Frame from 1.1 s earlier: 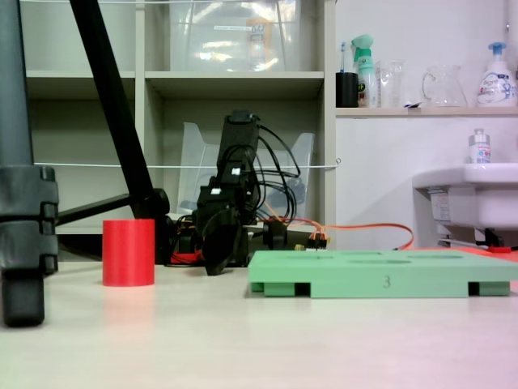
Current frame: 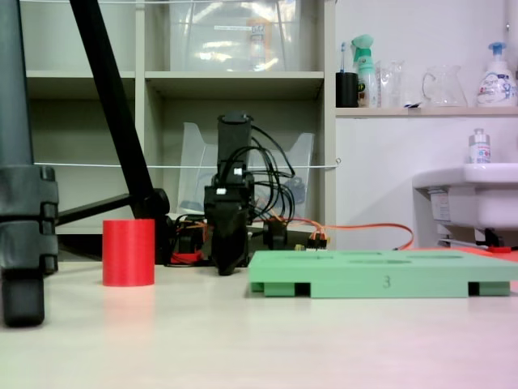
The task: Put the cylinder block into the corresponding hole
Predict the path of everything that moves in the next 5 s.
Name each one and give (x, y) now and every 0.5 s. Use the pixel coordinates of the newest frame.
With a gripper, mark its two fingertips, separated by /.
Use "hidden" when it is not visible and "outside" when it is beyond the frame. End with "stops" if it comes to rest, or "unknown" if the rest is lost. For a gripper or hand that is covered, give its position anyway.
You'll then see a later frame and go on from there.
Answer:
red cylinder block: (129, 252) (129, 252) (129, 252) (129, 252) (130, 252) (147, 246) (296, 178) (408, 210) (423, 222) (437, 234) (433, 249)
gripper: (230, 256)/(230, 279) (185, 187)/(223, 196) (144, 221)/(195, 227) (112, 226)/(161, 232) (92, 240)/(139, 247) (112, 231)/(156, 234) (288, 164)/(331, 169) (411, 196)/(437, 201) (432, 212)/(456, 215) (442, 227)/(466, 230) (411, 229)/(440, 233)

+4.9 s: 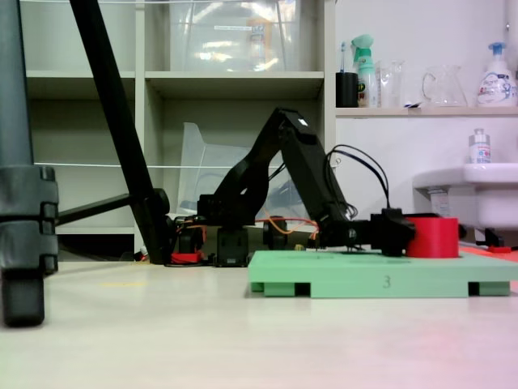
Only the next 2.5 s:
gripper: (427, 233)/(456, 236) (325, 131)/(343, 154) (226, 224)/(234, 253) (220, 224)/(227, 255) (217, 254)/(225, 278) (217, 254)/(225, 278)

